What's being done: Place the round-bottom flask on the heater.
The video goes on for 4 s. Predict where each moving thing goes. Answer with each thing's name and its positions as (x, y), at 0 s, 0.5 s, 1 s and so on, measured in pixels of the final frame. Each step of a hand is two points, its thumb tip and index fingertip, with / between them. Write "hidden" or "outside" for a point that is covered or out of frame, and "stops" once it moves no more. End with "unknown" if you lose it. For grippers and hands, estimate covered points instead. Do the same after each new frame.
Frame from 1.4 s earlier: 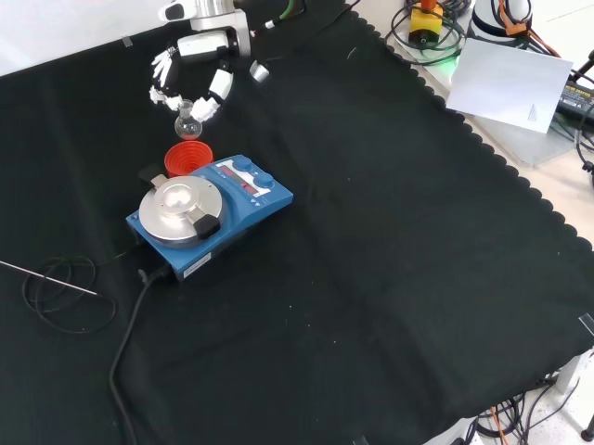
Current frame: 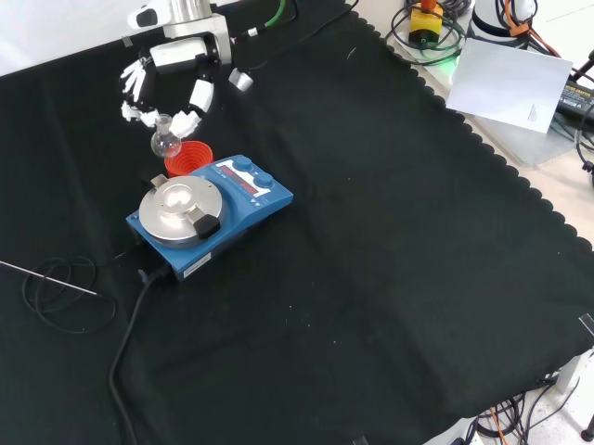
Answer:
clear glass round-bottom flask: (165, 138) (167, 160) (170, 178) (173, 184) (173, 187) stops
white five-fingered robot hand: (174, 130)/(157, 121) (176, 151)/(158, 143) (180, 168)/(161, 161) (182, 175)/(164, 168) (182, 178)/(163, 171) (179, 177)/(160, 172) (180, 172)/(157, 169) (186, 166)/(155, 162) (191, 160)/(154, 156)

